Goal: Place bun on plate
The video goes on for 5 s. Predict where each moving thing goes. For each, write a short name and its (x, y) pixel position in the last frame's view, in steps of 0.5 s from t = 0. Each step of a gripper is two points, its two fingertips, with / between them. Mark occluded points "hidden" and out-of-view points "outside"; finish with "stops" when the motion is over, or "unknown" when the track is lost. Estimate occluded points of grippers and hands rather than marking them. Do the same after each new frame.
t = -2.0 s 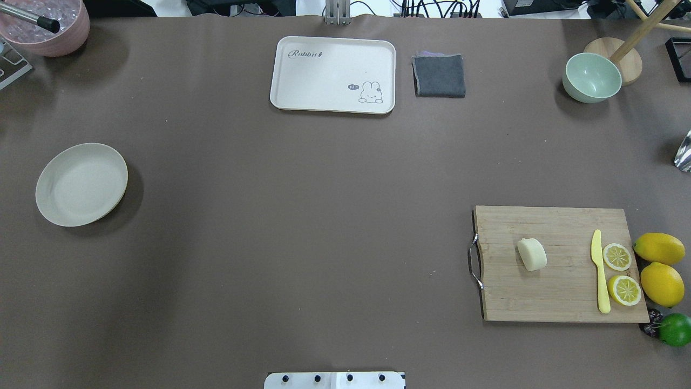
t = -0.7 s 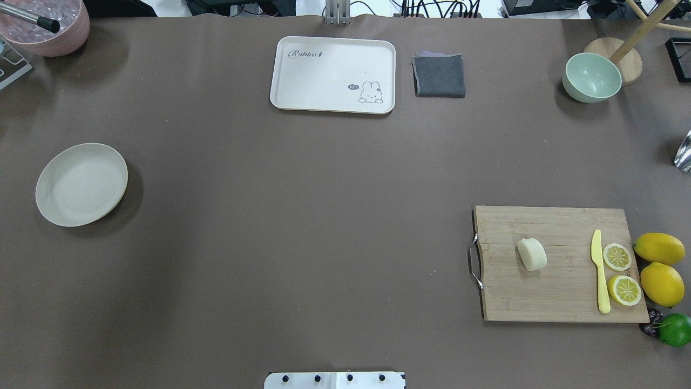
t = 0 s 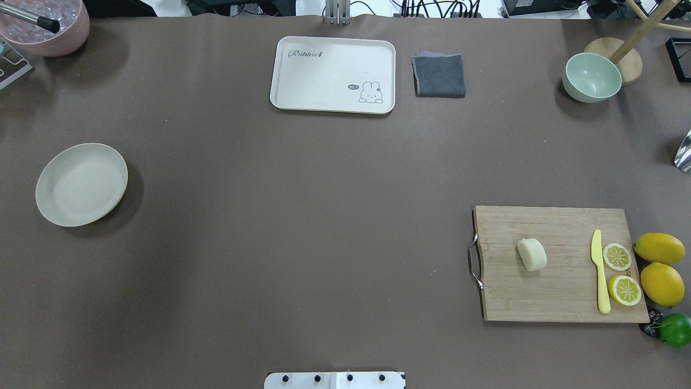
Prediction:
round cream plate: (82, 185) (82, 185) (82, 185) (82, 185) (82, 185) (82, 185) (82, 185) (93, 176) (106, 165) (174, 143) (262, 142)
robot's left gripper: outside outside outside outside outside/(3, 169) (12, 172)/(42, 177) (27, 175)/(49, 179) (44, 180)/(53, 181) (63, 164)/(64, 163) (135, 139)/(136, 139) (234, 157)/(235, 157)
robot's right gripper: outside outside outside outside (680, 140)/outside stops

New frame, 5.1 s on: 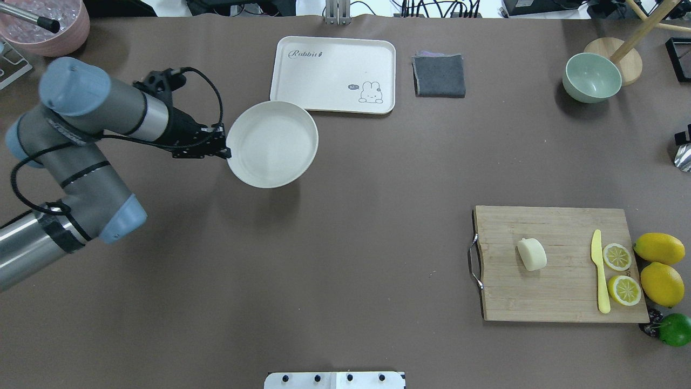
round cream plate: (272, 144) (320, 177) (334, 198) stops
small white bun: (531, 254) (531, 254) (531, 254) (531, 254) (531, 254) (531, 254) (531, 254) (531, 254) (529, 253) (514, 250) (491, 242)
robot's left gripper: (242, 161)/(243, 161) (284, 194)/(285, 194) (283, 203)/(301, 199) (237, 167)/(273, 157) (137, 112)/(178, 109) (24, 73)/(71, 80) outside/(39, 82) stops
robot's right gripper: (679, 140)/outside (679, 140)/outside (676, 139)/outside (617, 149)/(661, 152) (546, 202)/(589, 201) (516, 248)/(558, 243) (512, 258)/(552, 251) (514, 259)/(549, 251) (517, 257)/(539, 252) (500, 249)/(518, 245) (461, 234)/(476, 232)

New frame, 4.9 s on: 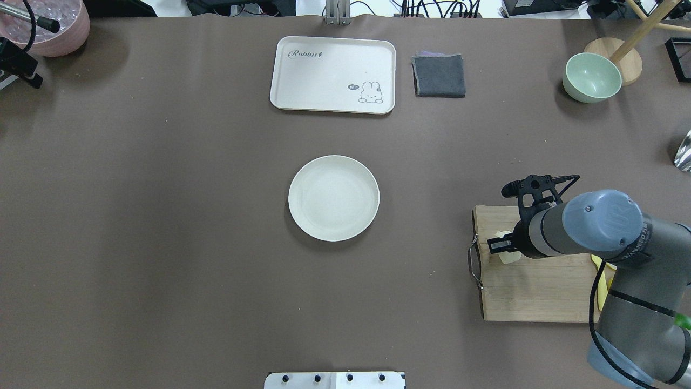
small white bun: (507, 246) (402, 221) (328, 206) (325, 213) stops
robot's left gripper: outside/(36, 83) outside/(35, 82) outside/(31, 85) outside/(26, 85) outside outside outside outside outside stops
robot's right gripper: (471, 237)/(485, 235) (377, 213)/(391, 213) (318, 202)/(334, 203) (306, 199)/(340, 202) (340, 165)/(381, 165) (429, 134)/(473, 130) (576, 130)/(625, 126) outside outside outside outside

